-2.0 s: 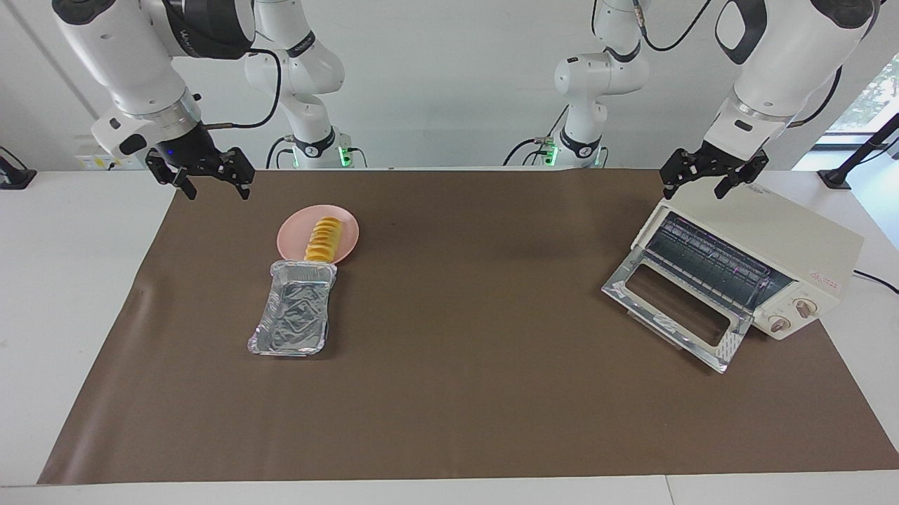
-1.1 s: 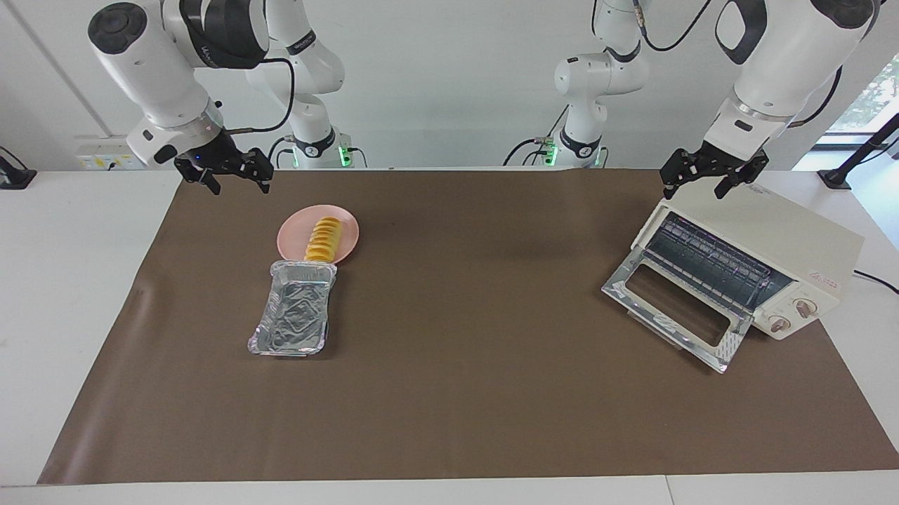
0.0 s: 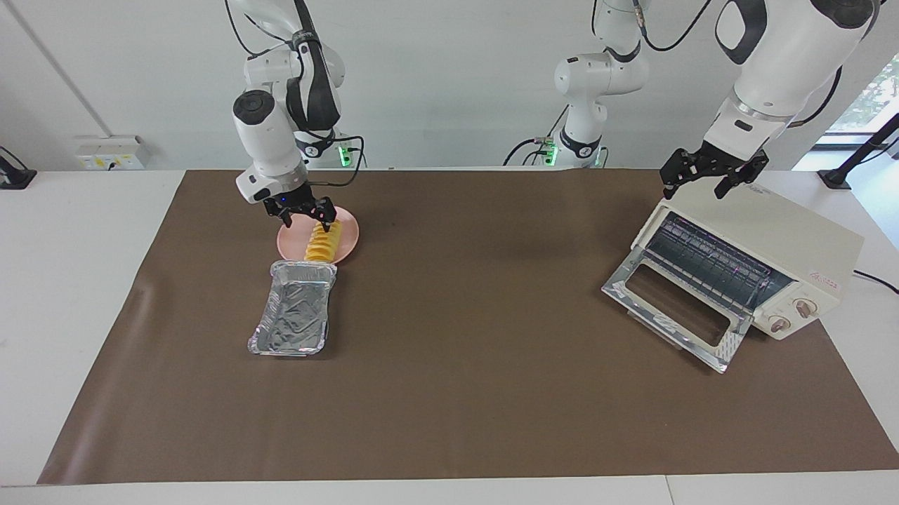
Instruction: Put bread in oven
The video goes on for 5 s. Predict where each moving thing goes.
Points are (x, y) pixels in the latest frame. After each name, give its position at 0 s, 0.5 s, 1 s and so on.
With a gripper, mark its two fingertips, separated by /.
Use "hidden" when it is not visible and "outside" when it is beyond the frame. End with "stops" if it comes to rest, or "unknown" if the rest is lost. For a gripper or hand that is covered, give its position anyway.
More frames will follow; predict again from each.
ridged yellow bread: (323, 240) (323, 240) (325, 241) (324, 237) (307, 244) (288, 284) (300, 310) (304, 309) (310, 307) stops
robot's right gripper: (291, 224)/(326, 229) (300, 238)/(333, 243) (320, 240)/(338, 242) (326, 231)/(331, 232) (307, 237)/(311, 237) (289, 296)/(294, 296) (299, 306)/(303, 306) (299, 304)/(307, 304) (273, 300)/(311, 300) (242, 296)/(281, 297) (257, 298)/(286, 299)

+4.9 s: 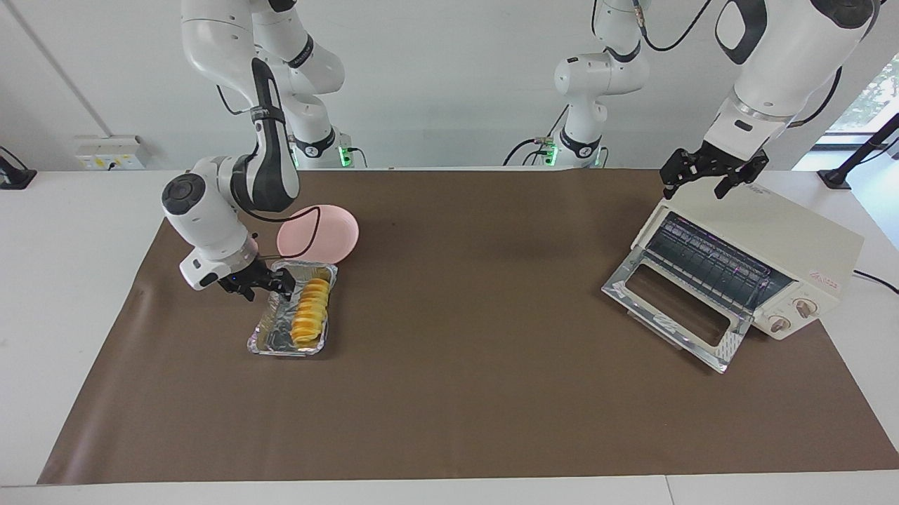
ridged yellow bread: (310, 309) (320, 310) (344, 313) (422, 335) (470, 343) (489, 336) stops
aluminium foil tray: (295, 309) (305, 310) (330, 312) (409, 333) (459, 341) (480, 334) stops
robot's left gripper: (670, 195)/(718, 194) (670, 195)/(718, 194) (670, 195)/(718, 194) (670, 195)/(718, 194) (670, 195)/(718, 194) (670, 195)/(718, 194) (670, 195)/(718, 194) (670, 195)/(718, 194) (661, 195)/(709, 195) (648, 194)/(697, 196) (596, 214)/(644, 218)
robot's right gripper: (253, 297)/(287, 298) (272, 304)/(275, 304) (292, 307)/(293, 307) (374, 323)/(375, 323) (435, 335)/(435, 335) (453, 324)/(454, 324) (443, 322)/(465, 324) (402, 305)/(442, 307) (288, 256)/(335, 256) (227, 211)/(274, 211) (205, 206)/(253, 208)

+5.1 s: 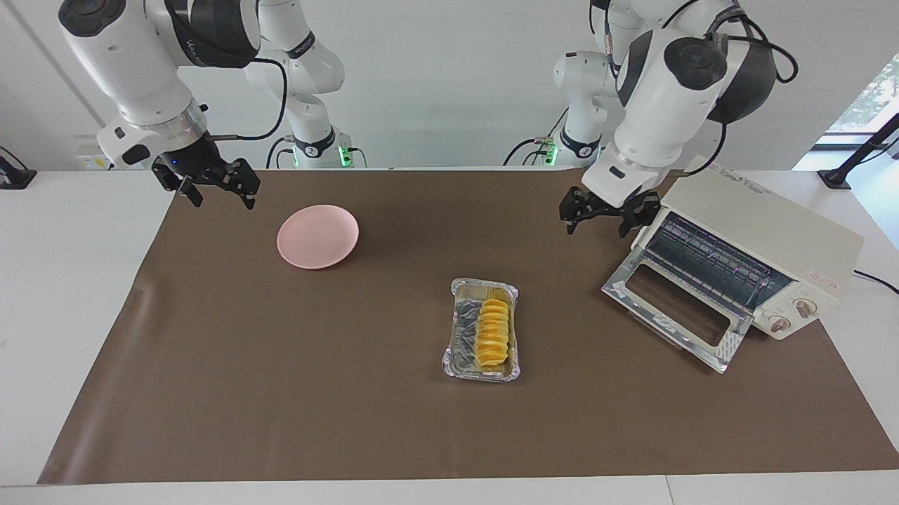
ridged yellow bread: (493, 331) (493, 331) (493, 331) (493, 331) (493, 331) (493, 331) (504, 334) (539, 330) (604, 321) (662, 311) (693, 284)
aluminium foil tray: (482, 330) (482, 330) (482, 330) (482, 330) (482, 330) (482, 330) (496, 333) (533, 332) (601, 327) (657, 318) (692, 290)
robot's left gripper: (575, 229)/(623, 232) (495, 280)/(541, 283) (442, 303)/(484, 304) (427, 304)/(462, 306) (434, 311)/(463, 312) (438, 314)/(461, 314) (452, 318)/(453, 318) (492, 322)/(493, 322) (554, 325)/(555, 325) (622, 321)/(623, 321) (670, 299)/(670, 299)

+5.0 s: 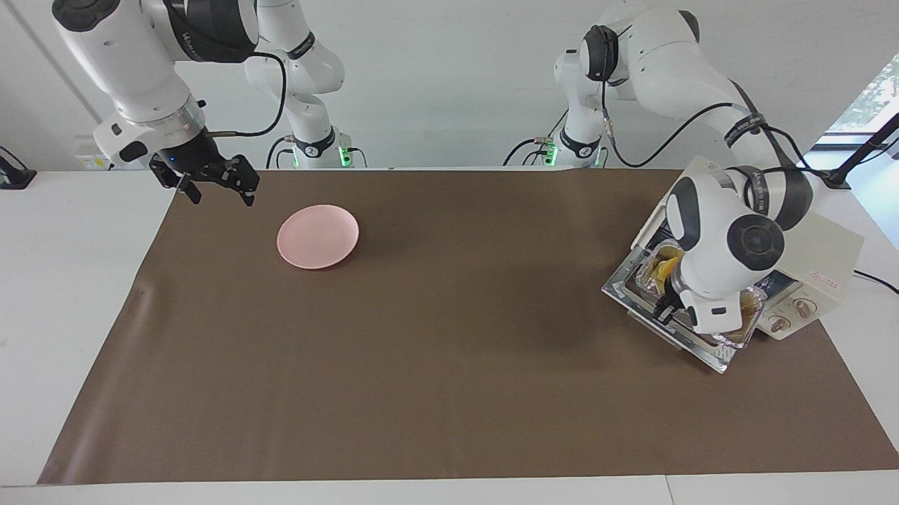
ridged yellow bread: (692, 285) (698, 276) (703, 268) (708, 263) (710, 257) stops
aluminium foil tray: (691, 290) (697, 281) (703, 275) (706, 270) (709, 264) stops
robot's left gripper: (667, 302)/(667, 301) (674, 289)/(675, 288) (680, 288)/(680, 287) (681, 283)/(682, 282) (682, 275)/(683, 274) (684, 267)/(684, 266) (683, 269)/(685, 265) (675, 283)/(694, 258) (687, 282)/(715, 257) (708, 246)/(750, 232) (700, 198)/(747, 195)

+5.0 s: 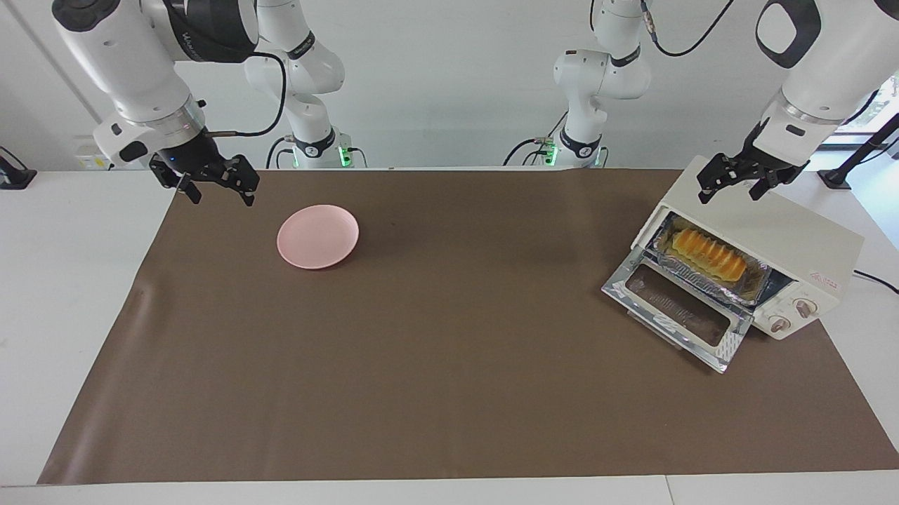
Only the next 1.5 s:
robot's left gripper: (703, 199)/(749, 196) (680, 177)/(727, 178) stops

